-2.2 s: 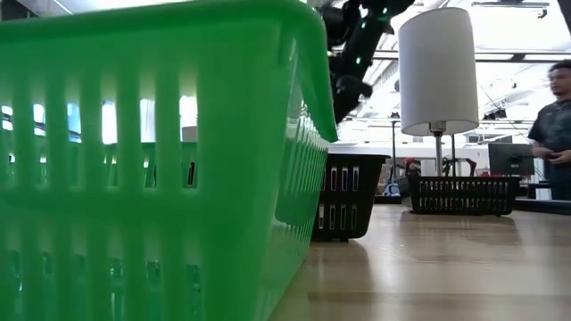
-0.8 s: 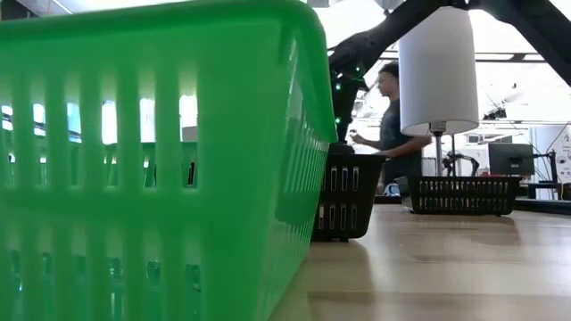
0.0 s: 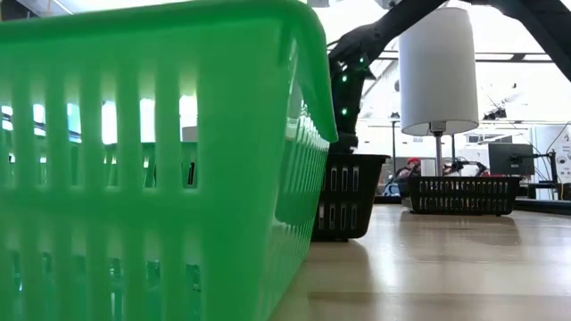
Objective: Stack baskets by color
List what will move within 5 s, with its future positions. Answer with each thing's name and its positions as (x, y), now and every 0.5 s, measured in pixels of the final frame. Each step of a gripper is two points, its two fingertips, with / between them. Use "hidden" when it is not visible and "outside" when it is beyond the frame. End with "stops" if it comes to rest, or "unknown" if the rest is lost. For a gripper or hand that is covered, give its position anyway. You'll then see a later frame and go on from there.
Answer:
black slotted basket: hidden (316, 140) (335, 90) (370, 106) (414, 124) (440, 142) (451, 160) (456, 177) (458, 188) stops
robot's right gripper: (331, 181)/(331, 181) (350, 135)/(350, 135) (377, 86)/(377, 86) (405, 102)/(405, 102) (460, 119)/(460, 119) (491, 142)/(491, 142) (497, 154)/(497, 154) (503, 166)/(503, 166) (503, 167)/(498, 164) (476, 129)/(474, 129) (454, 119)/(453, 120)

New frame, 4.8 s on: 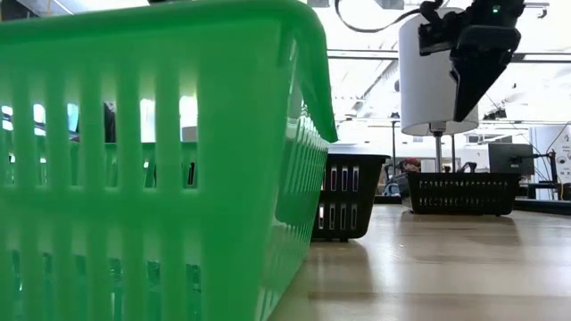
black slotted basket: (302, 196) (302, 196) (302, 196) (302, 196) (302, 196) (303, 197) (308, 192) (325, 169) (343, 145) (353, 132) (351, 135)
robot's left gripper: outside outside (232, 51)/(224, 38) (235, 104)/(227, 99) (240, 131)/(233, 131) (234, 162)/(226, 165) (227, 173)/(225, 173) (241, 167)/(241, 167) (291, 116)/(291, 116) (296, 105)/(296, 105) (296, 105)/(296, 105)
robot's right gripper: (458, 120)/(457, 121) (440, 114)/(440, 117) (432, 111)/(433, 114) (432, 111)/(433, 114) (433, 111)/(434, 115) (432, 110)/(433, 114) (426, 107)/(429, 112) (415, 90)/(420, 97) (394, 63)/(400, 72) (388, 49)/(395, 64) (380, 101)/(389, 108)

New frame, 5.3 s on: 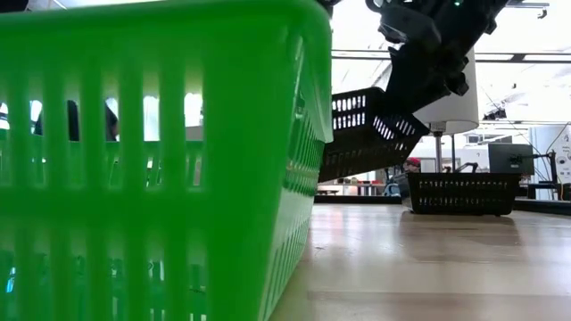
black slotted basket: (350, 137) (355, 140) (368, 144) (376, 151) (386, 122) (416, 91) (446, 93) (463, 105) (465, 110) (461, 109) (461, 119)
robot's left gripper: (297, 105)/(297, 105) (300, 108)/(301, 108) (302, 111)/(306, 114) (307, 84)/(311, 86) (288, 67)/(289, 66) (253, 72)/(254, 69) (227, 51)/(225, 45) stops
robot's right gripper: (379, 117)/(386, 121) (384, 120)/(384, 120) (394, 125)/(394, 125) (402, 130)/(402, 130) (411, 106)/(411, 106) (438, 77)/(438, 77) (473, 80)/(473, 80) (488, 81)/(488, 81) (493, 109)/(493, 109) (492, 109)/(492, 109) (494, 117)/(494, 117)

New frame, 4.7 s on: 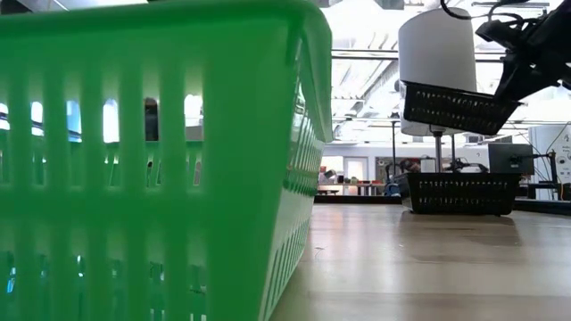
black slotted basket: (459, 108) (462, 126) (460, 141) (457, 155) (455, 167) (452, 176) (451, 181) stops
robot's left gripper: (227, 49)/(224, 43) (227, 49)/(224, 43) (227, 50)/(224, 43) (225, 51)/(222, 45) (218, 57)/(214, 51) stops
robot's right gripper: (491, 110)/(491, 110) (495, 123)/(495, 123) (495, 135)/(495, 135) (489, 143)/(489, 143) (488, 156)/(488, 156) (481, 157)/(492, 159) (491, 156)/(506, 157) (490, 155)/(505, 156) (490, 153)/(504, 154) (482, 148)/(495, 149) (487, 159)/(500, 160)

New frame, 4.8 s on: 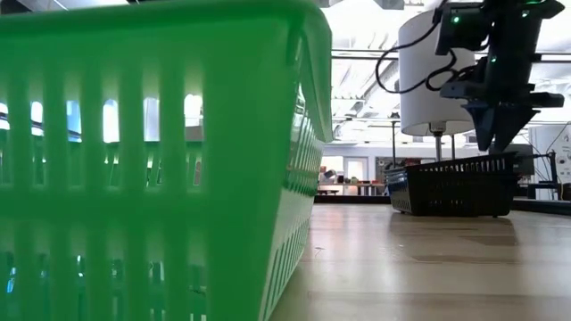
green slotted basket: hidden hidden hidden hidden hidden hidden hidden hidden hidden (94, 147) (98, 58)
robot's left gripper: (219, 56)/(216, 50) (219, 56)/(216, 50) (202, 66)/(198, 61) (140, 82)/(128, 77) (103, 97)/(85, 92) (80, 130)/(61, 130) (85, 151)/(68, 151) (79, 163)/(70, 163) (81, 162)/(81, 162) (83, 108)/(83, 108) outside
robot's right gripper: (484, 151)/(497, 152) (489, 163)/(501, 163) (454, 140)/(465, 144) (425, 113)/(432, 120) (423, 107)/(430, 114) (421, 104)/(428, 112) (421, 104)/(428, 112) (421, 104)/(428, 112) (421, 104)/(427, 112) (412, 96)/(419, 105) (411, 97)/(418, 105)

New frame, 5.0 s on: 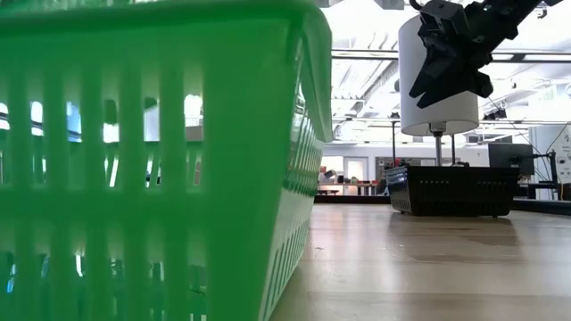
green slotted basket: (159, 161) (159, 161) (159, 161) (159, 161) (159, 161) (144, 172) (135, 171) (136, 173) (136, 184) (136, 191) (136, 191)
green slotted basket: (98, 58) (146, 36) (171, 21) (157, 20) (141, 34) (136, 81) (137, 104) (139, 122) (139, 151) (139, 168) (139, 168)
robot's right gripper: (411, 97)/(418, 105) (412, 97)/(418, 106) (416, 101)/(423, 109) (419, 104)/(426, 112) (419, 104)/(426, 112) (419, 105)/(426, 112) (423, 104)/(430, 113) (446, 94)/(448, 105) (527, 59)/(516, 79) outside outside

